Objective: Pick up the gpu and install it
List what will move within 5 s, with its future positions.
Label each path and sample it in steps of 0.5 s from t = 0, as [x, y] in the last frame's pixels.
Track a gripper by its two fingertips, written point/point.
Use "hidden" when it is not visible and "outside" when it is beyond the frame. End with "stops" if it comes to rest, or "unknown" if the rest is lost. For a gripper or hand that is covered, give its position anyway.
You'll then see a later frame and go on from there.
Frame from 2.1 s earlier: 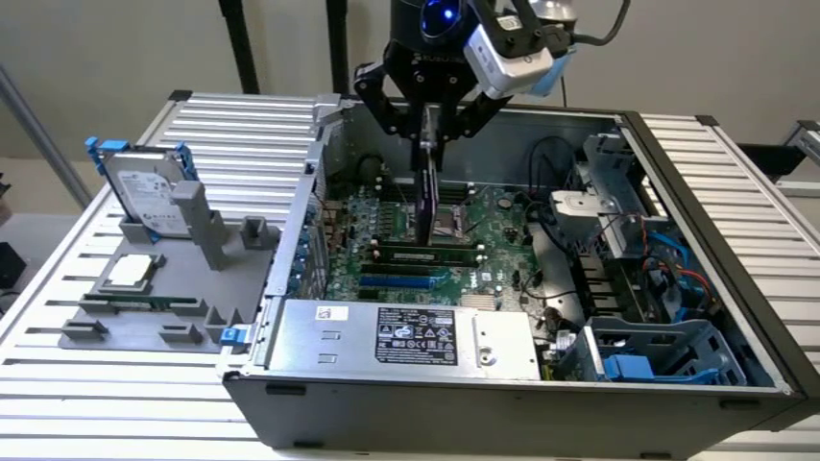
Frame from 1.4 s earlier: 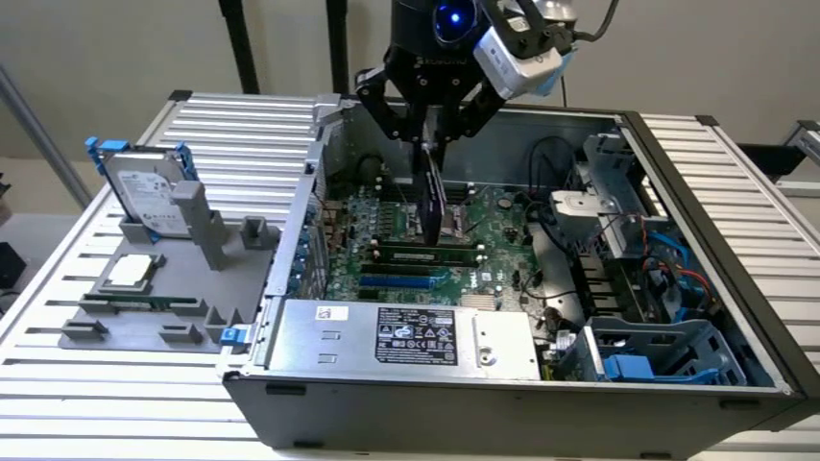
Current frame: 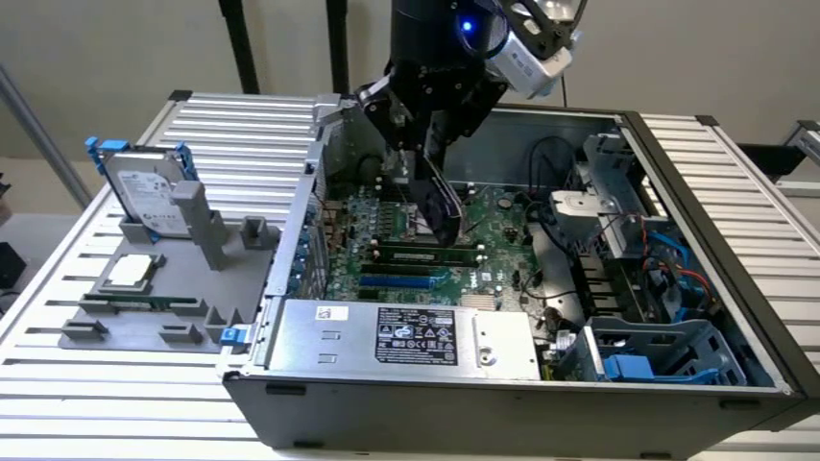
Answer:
gripper: [437, 151]/[437, 151] [437, 153]/[437, 153] [436, 155]/[436, 155] [436, 156]/[436, 156] [436, 158]/[436, 158] [436, 159]/[436, 159] [435, 161]/[435, 161] [435, 163]/[435, 163] [435, 165]/[435, 165] stops

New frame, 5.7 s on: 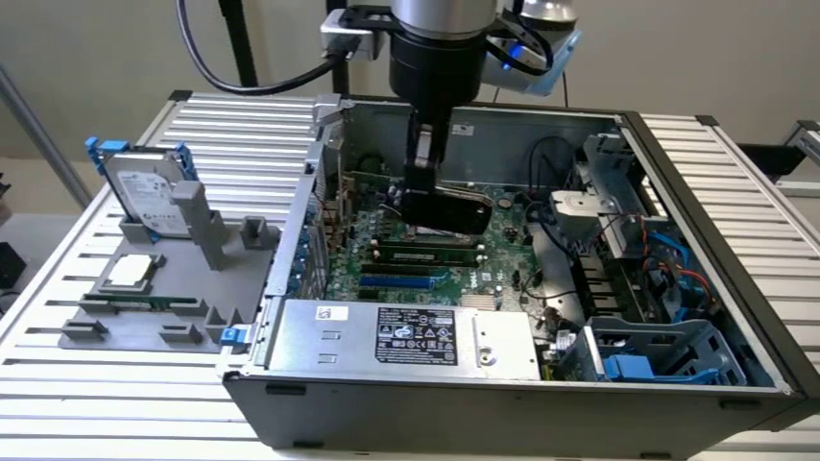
black graphics card: [418, 206] [417, 210] [415, 216] [411, 223] [405, 230] [401, 237] [399, 242] [398, 247] [396, 251] stops
gripper: [431, 174]/[431, 174] [430, 178]/[430, 178] [429, 184]/[429, 184] [426, 192]/[426, 192] [419, 198]/[419, 198] [414, 204]/[414, 204] [413, 209]/[413, 209] [411, 215]/[411, 215] [409, 220]/[409, 220] [408, 225]/[408, 225] [407, 228]/[407, 228]

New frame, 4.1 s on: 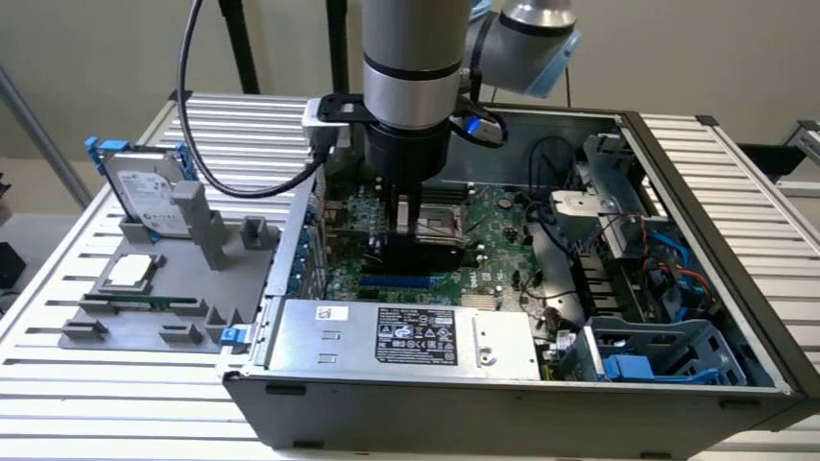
gripper: [409, 221]/[409, 221] [408, 226]/[408, 226] [407, 228]/[407, 228] [407, 228]/[407, 228] [406, 229]/[406, 229] [405, 230]/[405, 230] [404, 231]/[404, 231] stops

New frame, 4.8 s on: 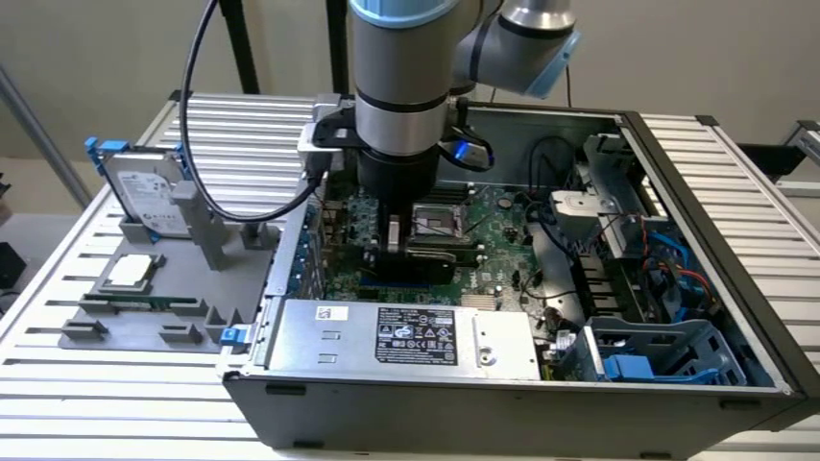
gripper: [401, 235]/[401, 235] [400, 236]/[400, 236] [399, 237]/[399, 237] [399, 238]/[399, 238] [398, 240]/[398, 240] [396, 230]/[400, 247] [394, 204]/[407, 258] [396, 193]/[409, 247] [397, 183]/[411, 237] [398, 180]/[412, 234] [403, 211]/[403, 211]

